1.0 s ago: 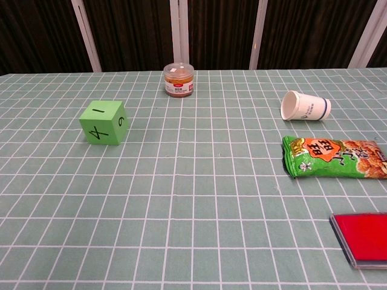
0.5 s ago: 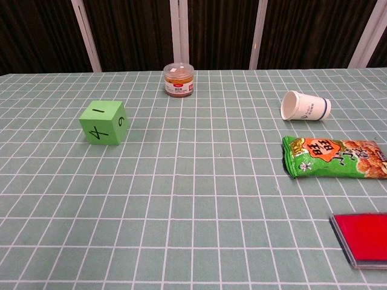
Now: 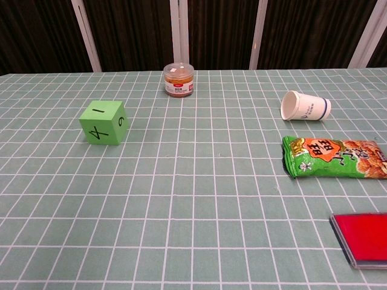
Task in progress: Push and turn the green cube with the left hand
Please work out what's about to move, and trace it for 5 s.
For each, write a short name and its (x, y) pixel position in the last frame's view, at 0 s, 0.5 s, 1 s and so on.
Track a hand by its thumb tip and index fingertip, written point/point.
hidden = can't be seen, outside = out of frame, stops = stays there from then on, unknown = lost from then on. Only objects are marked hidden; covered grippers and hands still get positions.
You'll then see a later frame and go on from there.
green numbered cube: (104, 123) (104, 123) (104, 123) (104, 123) (104, 123) (110, 122) (124, 121) (133, 119) (138, 114) (144, 114) (146, 111)
left robot hand: outside outside (0, 123)/(34, 106) (0, 135)/(59, 117) (12, 142)/(77, 125) (26, 143)/(89, 127) (46, 141)/(109, 124) (67, 140)/(126, 124) (79, 130)/(134, 115) (99, 128)/(152, 113) (105, 123)/(155, 109)

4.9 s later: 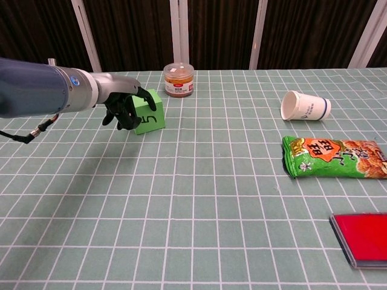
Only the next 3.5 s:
green numbered cube: (146, 112) (146, 109) (145, 106) (145, 103) stops
left robot hand: (104, 124)/(155, 110) (108, 117)/(155, 103) (114, 114)/(158, 100) (119, 106)/(160, 92) (123, 97)/(163, 83) (159, 76)/(208, 56) outside outside

